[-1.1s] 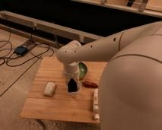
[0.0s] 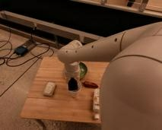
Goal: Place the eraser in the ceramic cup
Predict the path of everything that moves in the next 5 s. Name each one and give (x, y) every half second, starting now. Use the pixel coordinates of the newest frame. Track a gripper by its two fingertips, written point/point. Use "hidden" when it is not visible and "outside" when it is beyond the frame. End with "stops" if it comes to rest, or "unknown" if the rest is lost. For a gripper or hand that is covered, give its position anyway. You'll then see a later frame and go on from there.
black eraser: (72, 81) (70, 78) (68, 78) (69, 78) (70, 79) (71, 79) (71, 79) (69, 80) (68, 80) (68, 79) (72, 85)
robot's right gripper: (72, 83)/(75, 83) (72, 80)/(74, 80) (68, 80)/(70, 79) (70, 80)/(72, 79) (72, 80)/(74, 79) (73, 80)/(75, 80) (71, 81)/(72, 80) (69, 81)/(70, 80) (65, 82)/(70, 79) (62, 84)/(74, 77) (63, 85)/(75, 76)

